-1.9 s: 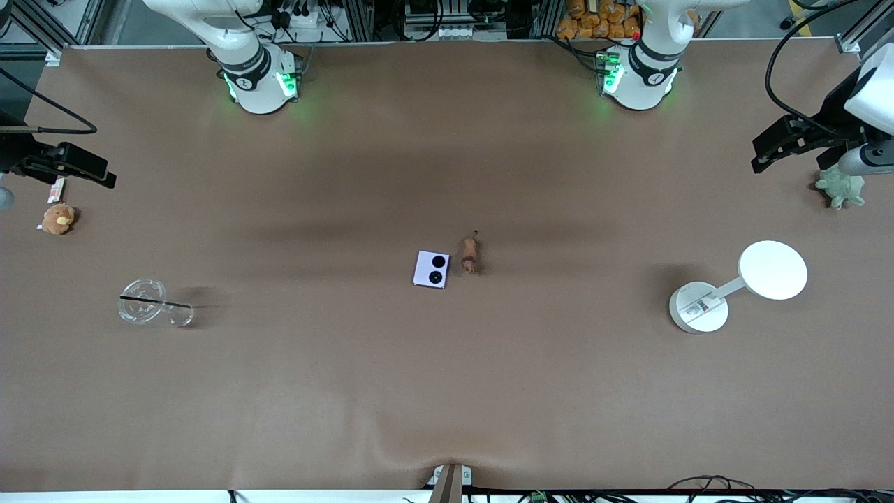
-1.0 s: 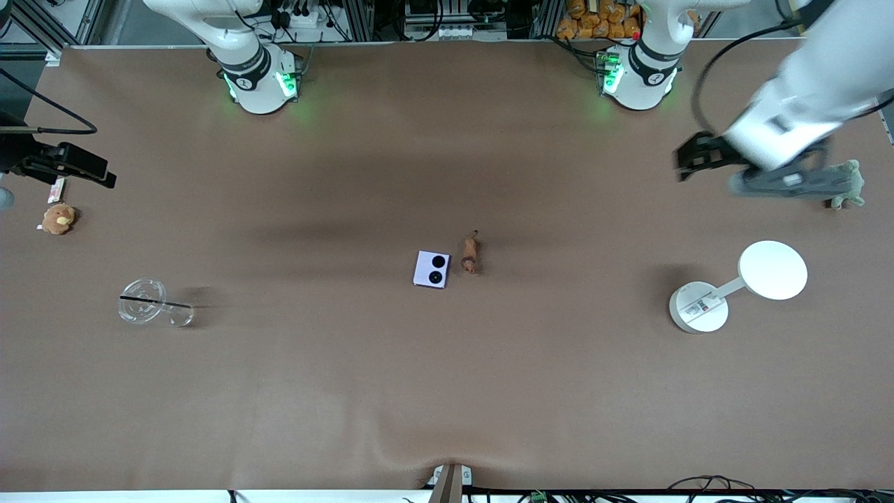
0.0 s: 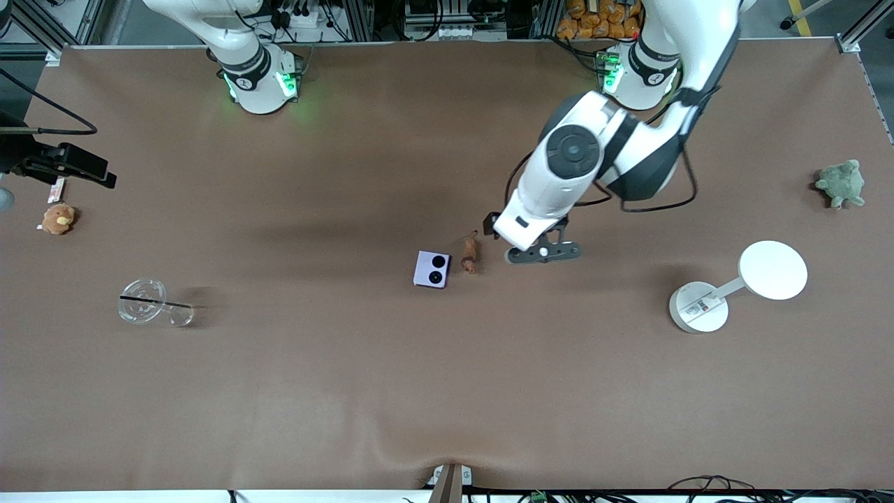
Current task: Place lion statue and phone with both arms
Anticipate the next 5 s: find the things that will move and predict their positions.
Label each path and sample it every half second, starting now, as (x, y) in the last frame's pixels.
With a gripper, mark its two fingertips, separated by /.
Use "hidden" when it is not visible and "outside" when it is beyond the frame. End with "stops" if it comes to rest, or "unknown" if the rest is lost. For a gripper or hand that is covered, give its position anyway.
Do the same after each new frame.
robot's left gripper: (497, 237)/(539, 233) (462, 245)/(500, 242) (453, 252)/(490, 252) (453, 259)/(483, 259) (462, 264)/(476, 264) (486, 279)/(501, 277) (548, 297)/(564, 294) (588, 306)/(604, 303) (611, 309)/(626, 306) (634, 316)/(650, 314) (643, 317)/(658, 318)
robot's right gripper: (59, 180)/(113, 182) (60, 180)/(113, 183) (62, 178)/(115, 181) (109, 203)/(158, 204) (165, 225)/(210, 222) (249, 260)/(287, 255) (336, 270)/(373, 263) (404, 260)/(441, 258) (418, 267)/(454, 264) (408, 276)/(444, 274) (410, 276)/(446, 278)

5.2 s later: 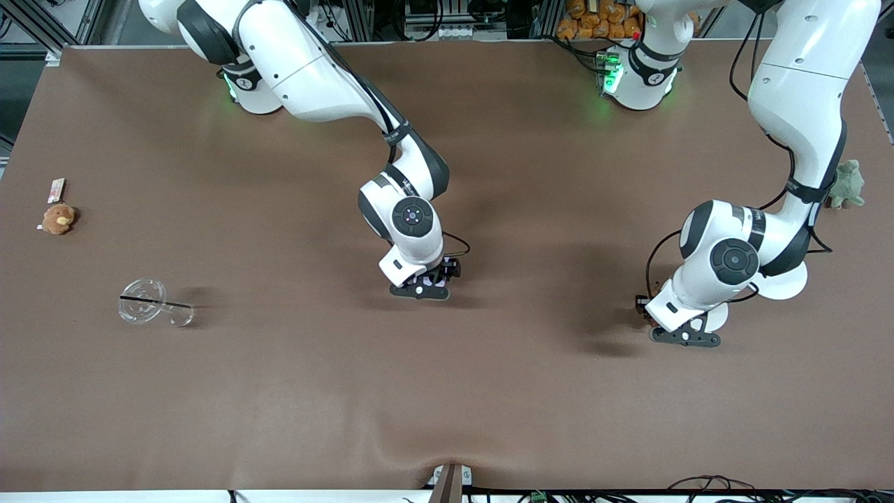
lavender flip phone: hidden hidden hidden (349, 299) (242, 313) (216, 313) (210, 316) (216, 317) stops
robot's left gripper: (647, 316)/(663, 318) (650, 316)/(668, 318) (647, 316)/(687, 320) (649, 309)/(696, 315) (669, 282)/(723, 285) (714, 248)/(775, 247) (762, 183)/(826, 181) (764, 162)/(826, 159) (765, 163)/(827, 159) (772, 164)/(833, 159) (766, 164)/(826, 159)
robot's right gripper: (411, 274)/(447, 276) (412, 273)/(447, 275) (416, 277)/(446, 279) (348, 302)/(382, 308) (222, 323)/(257, 322) (203, 323)/(236, 318) (194, 324)/(226, 321) (191, 327)/(229, 321) (192, 323)/(234, 311) (238, 317)/(278, 301) (138, 284)/(186, 272)

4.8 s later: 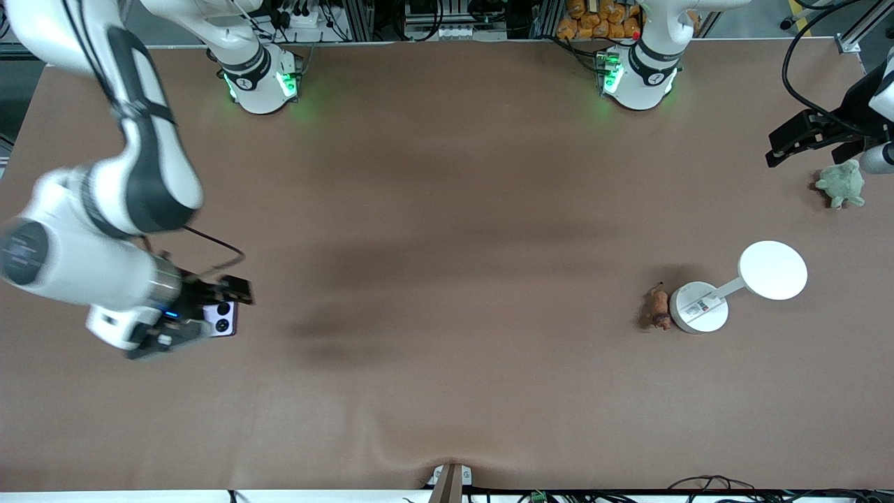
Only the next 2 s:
robot's right gripper: (205, 314)/(248, 299) (80, 242)/(131, 236) (46, 180)/(98, 183) (38, 169)/(92, 175) (42, 166)/(96, 172)

